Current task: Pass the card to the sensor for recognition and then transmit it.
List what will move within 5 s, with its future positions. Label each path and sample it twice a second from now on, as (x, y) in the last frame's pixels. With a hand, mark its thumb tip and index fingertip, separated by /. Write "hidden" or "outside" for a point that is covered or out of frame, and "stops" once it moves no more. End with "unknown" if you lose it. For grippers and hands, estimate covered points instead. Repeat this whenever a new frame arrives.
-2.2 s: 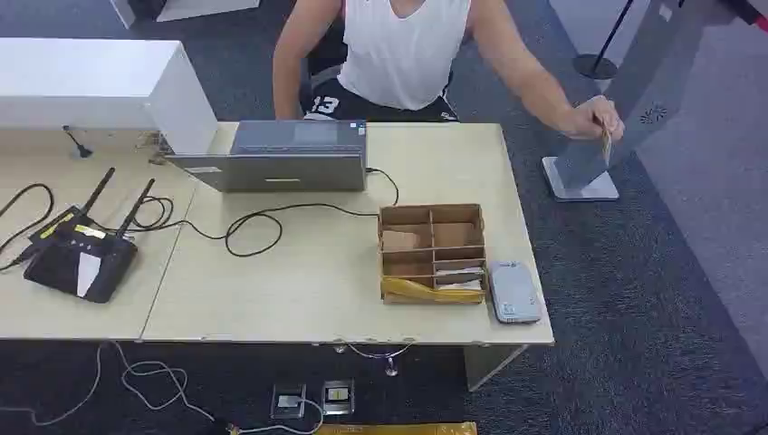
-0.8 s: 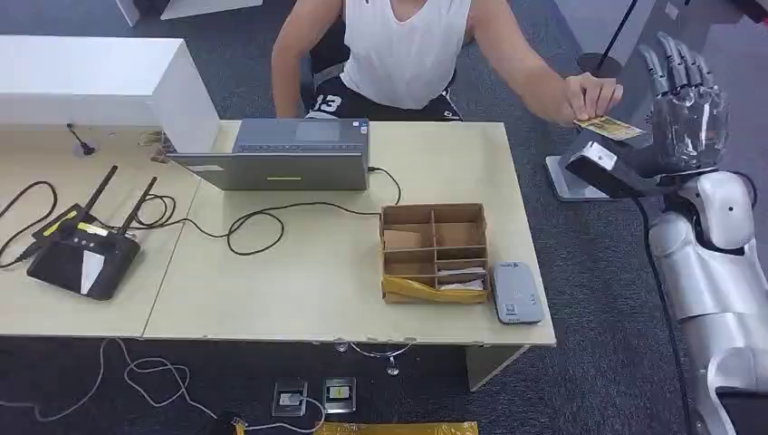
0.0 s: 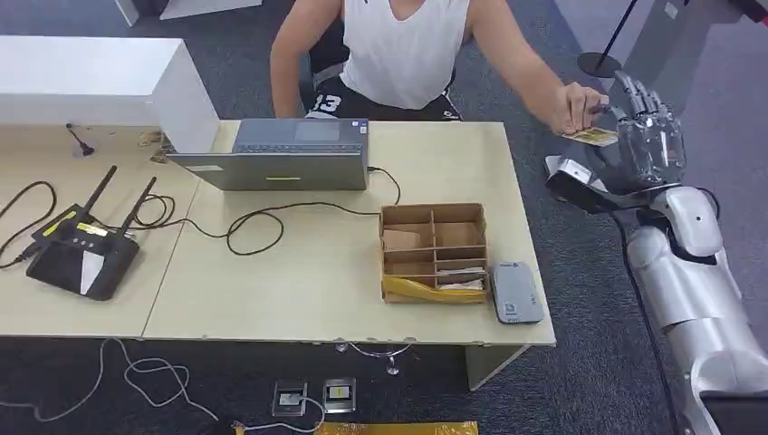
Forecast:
yellow card: (592, 136) (586, 157) (585, 185) (585, 229) (569, 269) (549, 279) (532, 285) (522, 289) (523, 285) (536, 241) (546, 163)
robot hand: (596, 145)/(595, 109) (577, 168)/(576, 148) (576, 194)/(571, 175) (577, 239)/(573, 220) (563, 278)/(560, 261) (544, 288)/(539, 273) (527, 293)/(521, 279) (517, 297)/(511, 285) (517, 294)/(511, 281) (528, 251)/(522, 235) (540, 173)/(534, 154)
human hand on the right: (569, 130)/(580, 129) (505, 136)/(510, 142) (442, 157)/(447, 166) (448, 167)/(452, 177) (448, 167)/(452, 177) (447, 167)/(452, 177) (446, 168)/(451, 177) (446, 168)/(450, 178) (446, 167)/(450, 177) (468, 153)/(482, 165) (508, 128)/(536, 140)

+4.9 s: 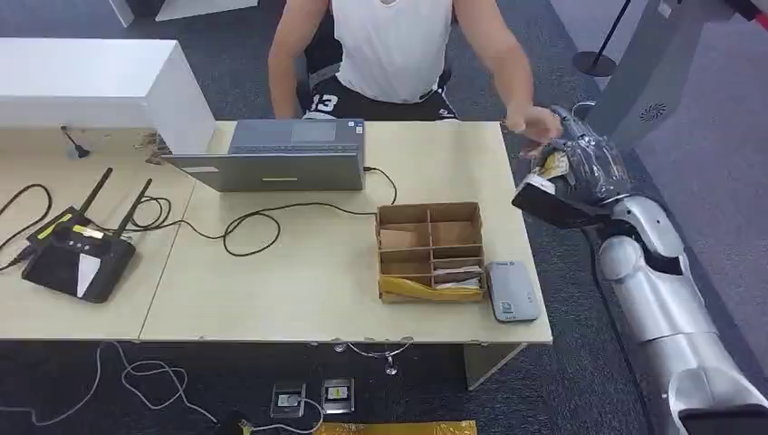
yellow card: (553, 166) (517, 152) (480, 146) (447, 163) (442, 166) stops
black smartphone: hidden hidden hidden hidden (325, 71) (332, 59) (339, 48) (256, 48) (149, 51) (85, 54) (85, 56)
robot hand: (546, 175)/(540, 157) (515, 165)/(509, 143) (488, 158)/(487, 123) (479, 161)/(503, 83) (488, 152)/(521, 71) (487, 204)/(503, 128) (486, 255)/(485, 185) (486, 265)/(480, 209) (486, 264)/(479, 225) (481, 269)/(473, 233) (469, 282)/(460, 229)
human hand on the right: (511, 127)/(542, 141) (493, 130)/(512, 138) (474, 136)/(483, 140) (451, 152)/(458, 159) (446, 151)/(451, 159) stops
human hand on the left: outside outside (337, 79)/(325, 86) (333, 75)/(319, 80) (341, 59)/(333, 64) (350, 55)/(341, 62) (359, 50)/(350, 59) (272, 47)/(256, 52) (160, 45)/(136, 43) (133, 53)/(109, 50) (235, 77)/(224, 80)

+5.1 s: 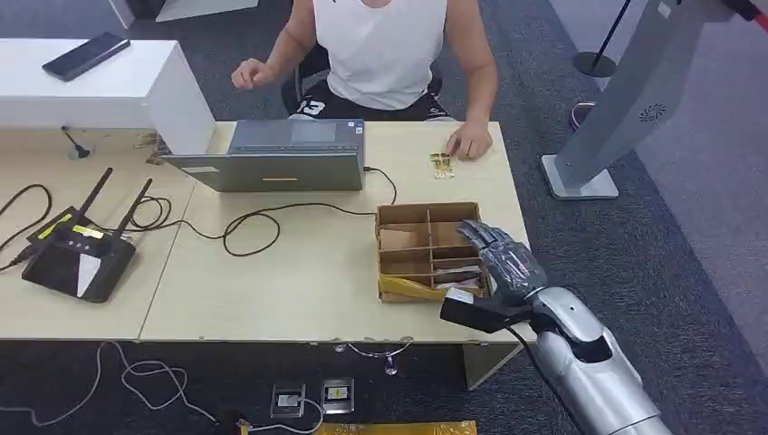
dark brown card: (458, 278) (458, 278) (463, 268) (467, 256) (502, 187) (534, 123) (535, 106) (507, 140) (471, 229) (458, 275) (461, 278)
robot hand: (467, 285)/(457, 228) (457, 286)/(460, 243) (468, 275)/(468, 261) (470, 267)/(472, 247) (505, 199)/(506, 176) (537, 137)/(535, 109) (539, 127)/(535, 88) (581, 115)/(602, 34) outside outside outside
human hand on the right: (446, 150)/(451, 157) (446, 150)/(451, 157) (446, 149)/(451, 157) (457, 137)/(467, 150) (490, 146)/(511, 143) (522, 132)/(543, 118) (527, 114)/(545, 102) (507, 132)/(516, 135) (478, 216)/(479, 227) (458, 258)/(468, 282) (438, 227)/(449, 249)
human hand on the left: (256, 82)/(247, 87) (253, 97)/(244, 105) (257, 110)/(248, 117) (265, 115)/(255, 122) (270, 117)/(259, 124) (271, 119)/(260, 126) (272, 120)/(261, 126) outside outside outside outside

